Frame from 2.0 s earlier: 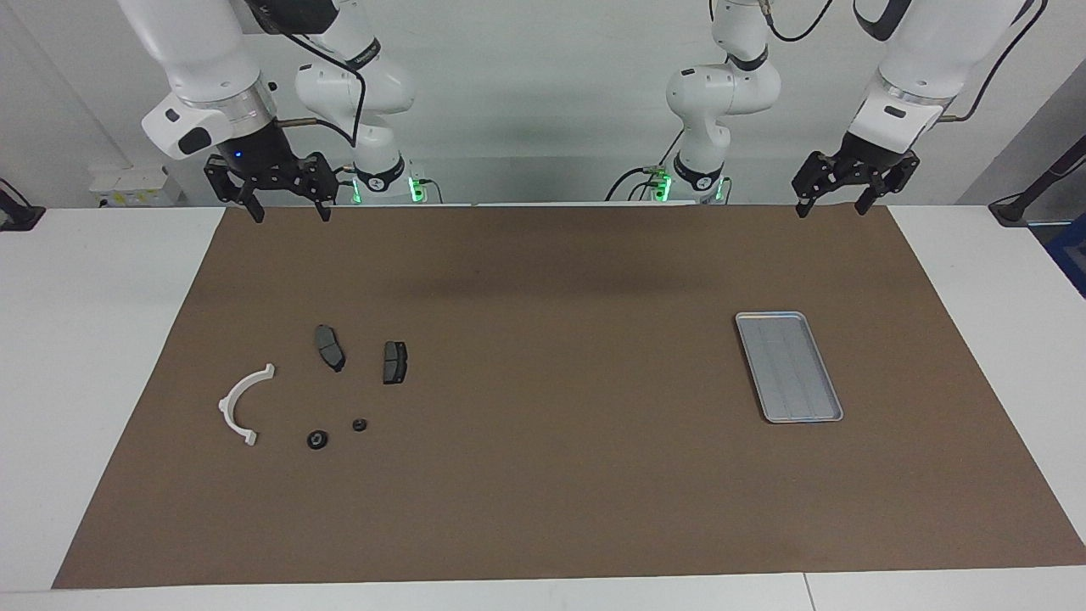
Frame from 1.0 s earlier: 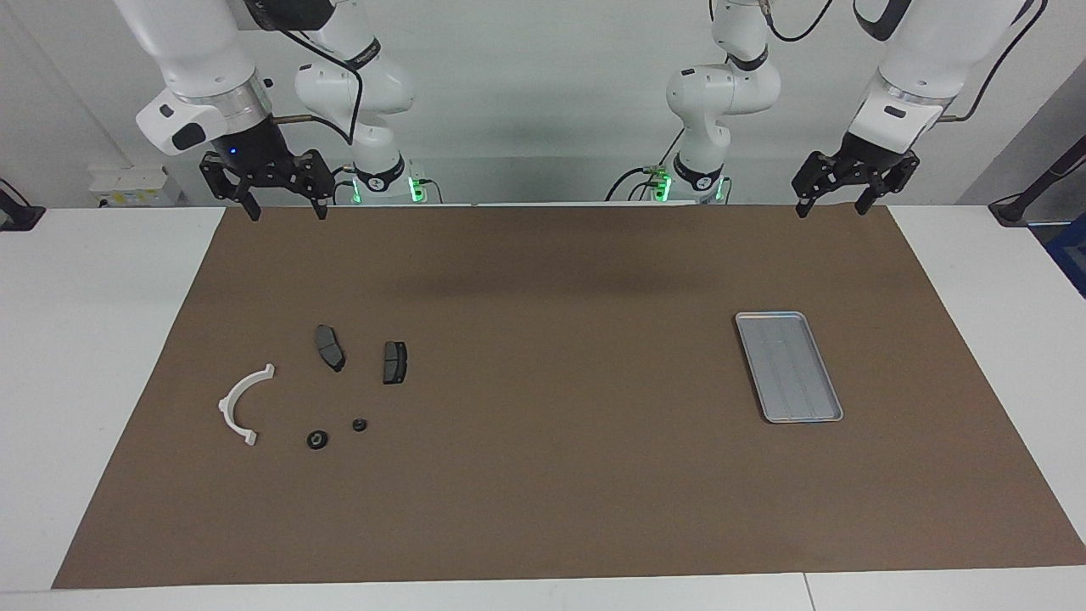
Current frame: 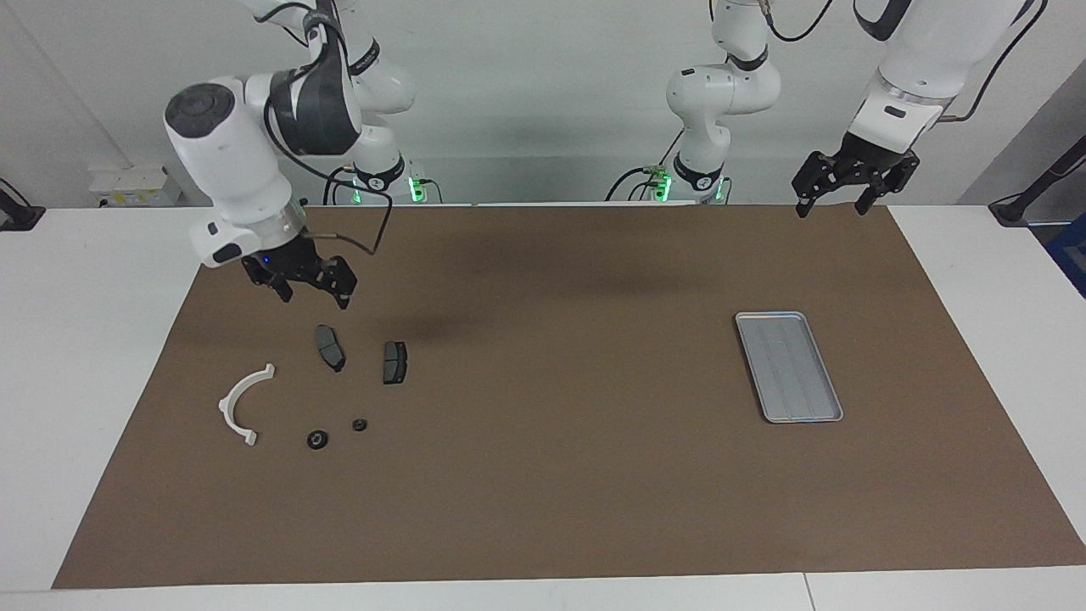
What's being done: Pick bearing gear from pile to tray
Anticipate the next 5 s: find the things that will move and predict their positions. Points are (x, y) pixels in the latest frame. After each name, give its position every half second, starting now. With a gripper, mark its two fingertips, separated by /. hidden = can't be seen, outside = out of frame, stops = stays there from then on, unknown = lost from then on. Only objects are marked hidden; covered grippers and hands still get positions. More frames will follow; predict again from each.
small black bearing gear: (360, 424) (360, 424) (360, 424) (360, 424) (360, 424) (360, 424) (358, 423) (351, 403) (386, 348) (545, 305) (583, 331)
robot's left gripper: (804, 213)/(860, 210) (801, 213)/(856, 210) (799, 213)/(855, 210) (790, 226)/(846, 224) (787, 234)/(842, 232) (788, 233)/(844, 231) (792, 235)/(848, 233) (808, 248)/(864, 244) (800, 248)/(854, 242) (798, 250)/(851, 244) (796, 255)/(849, 249)
robot's right gripper: (290, 294)/(342, 300) (313, 375)/(359, 387) (337, 404)/(382, 419) (340, 424)/(381, 439) (343, 427)/(374, 440) (348, 429)/(371, 438) (352, 430)/(364, 434) (333, 414)/(346, 417) (374, 338)/(388, 341) (538, 299)/(549, 306) (577, 333)/(586, 339)

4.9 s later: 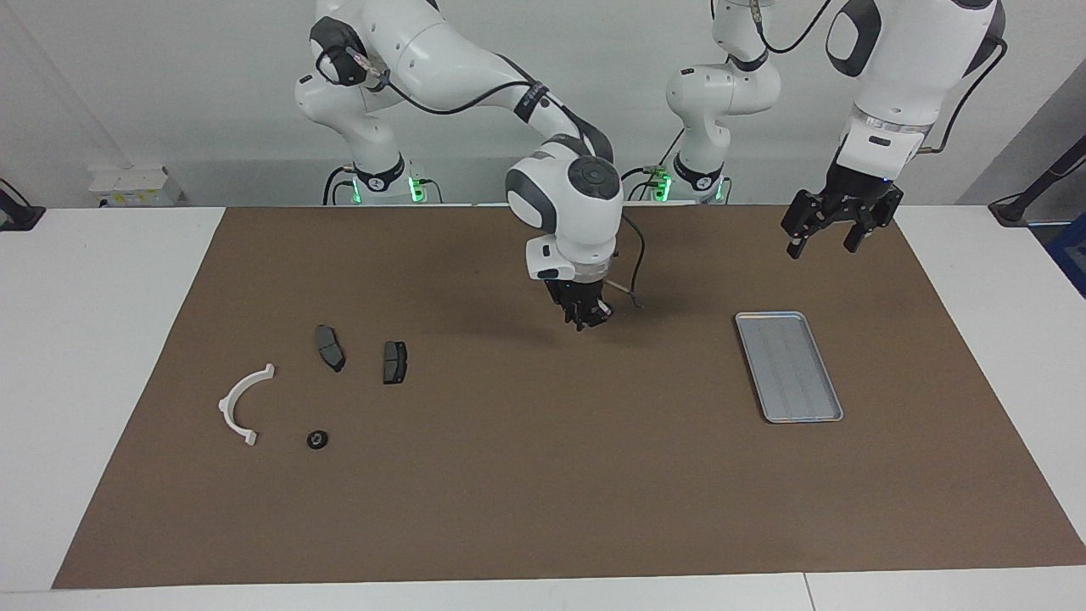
small black bearing gear: (580, 324) (590, 348) (589, 346) (589, 346) (589, 346) (589, 346) (589, 346) (589, 346) (589, 346) (682, 334) (768, 331)
large black bearing gear: (317, 440) (317, 440) (317, 440) (317, 440) (317, 440) (317, 440) (317, 440) (317, 440) (317, 440) (328, 400) (395, 349)
robot's left gripper: (796, 255)/(849, 248) (795, 256)/(847, 250) (767, 274)/(818, 268) (746, 277)/(797, 272) (619, 328)/(666, 321) (580, 351)/(624, 343) (570, 348)/(613, 340) (571, 349)/(613, 342) (581, 350)/(603, 346) (609, 352)/(621, 350) (804, 323)/(818, 323)
robot's right gripper: (570, 323)/(580, 329) (583, 351)/(592, 357) (576, 349)/(591, 360) (469, 353)/(508, 382) (320, 392)/(362, 417) (294, 421)/(338, 438) (296, 425)/(339, 441) (309, 432)/(331, 440) (313, 434)/(329, 439) (305, 409)/(322, 414) (386, 334)/(405, 340)

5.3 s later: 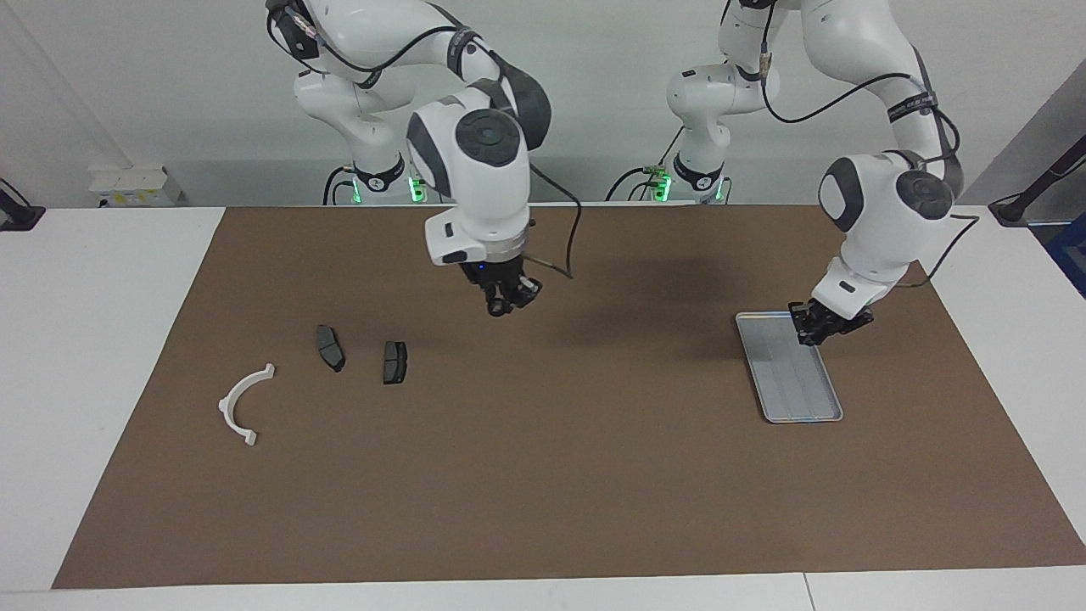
small black bearing gear: (811, 339) (785, 341) (779, 341) stops
large black bearing gear: (497, 307) (570, 307) (573, 348) stops
robot's left gripper: (802, 343)/(814, 343) (781, 344)/(793, 344) (776, 343)/(787, 344) (773, 347)/(784, 347) (773, 349)/(784, 349) (701, 344)/(744, 340) (582, 321)/(625, 314) (565, 357)/(605, 349) (559, 357)/(599, 350) (553, 350)/(592, 343) (566, 353)/(582, 350)
robot's right gripper: (496, 300)/(511, 308) (565, 305)/(579, 313) (570, 345)/(582, 354) (565, 345)/(584, 358) (522, 358)/(556, 386) (406, 357)/(457, 372) (340, 367)/(397, 369) (318, 366)/(377, 362) (271, 317)/(332, 313) (251, 235)/(316, 234) (263, 234)/(325, 233)

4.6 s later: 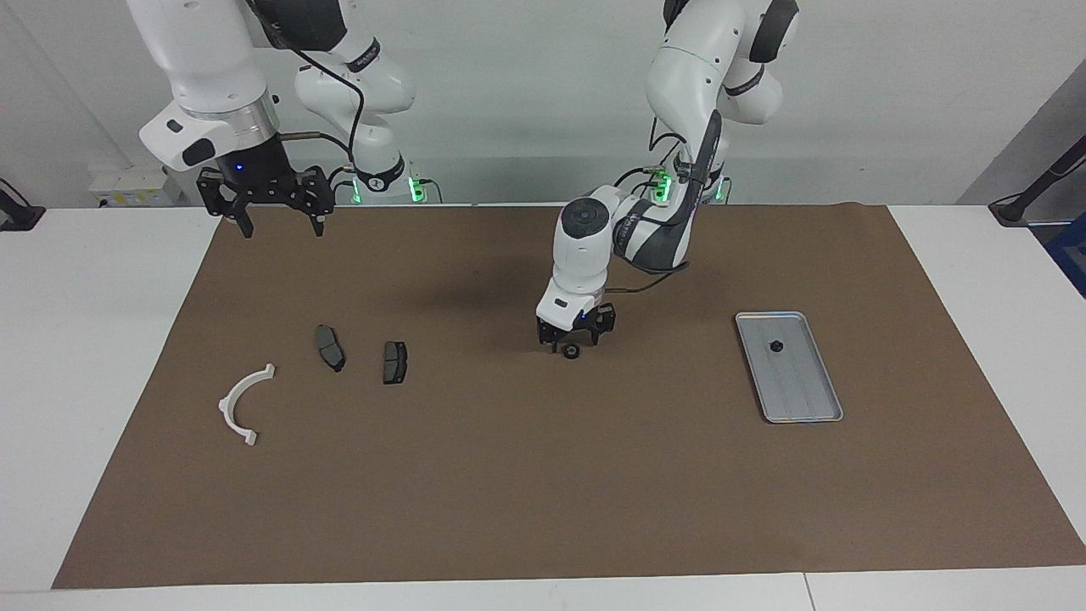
large black bearing gear: (570, 351) (580, 350) (665, 333) (773, 342) (808, 365) (800, 382) (796, 384) stops
robot's left gripper: (554, 350)/(592, 343) (568, 354)/(584, 351) (655, 334)/(674, 331) (816, 320)/(836, 321) (794, 369)/(812, 371) (799, 382)/(816, 383) (789, 383)/(806, 384) (784, 384)/(801, 385) (772, 384)/(813, 385) (837, 357)/(889, 350) (834, 224)/(889, 216)

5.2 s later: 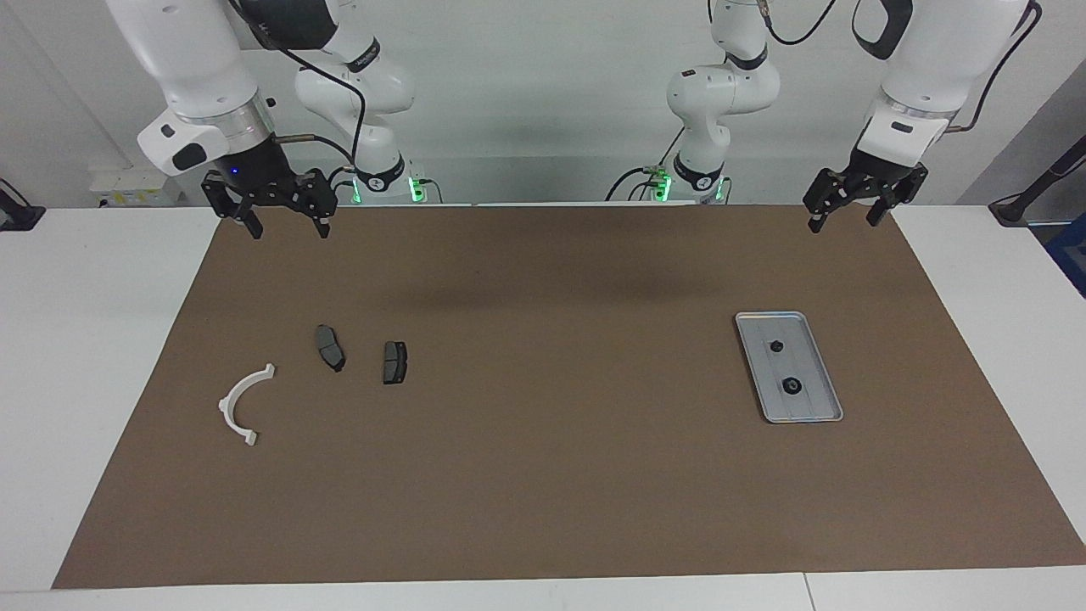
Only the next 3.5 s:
robot's left gripper: (817, 229)/(871, 222) (785, 235)/(844, 235) (779, 232)/(839, 233) (827, 242)/(886, 238) (851, 241)/(908, 234) (843, 239)/(900, 233) (842, 236)/(900, 230) (834, 233)/(892, 230)

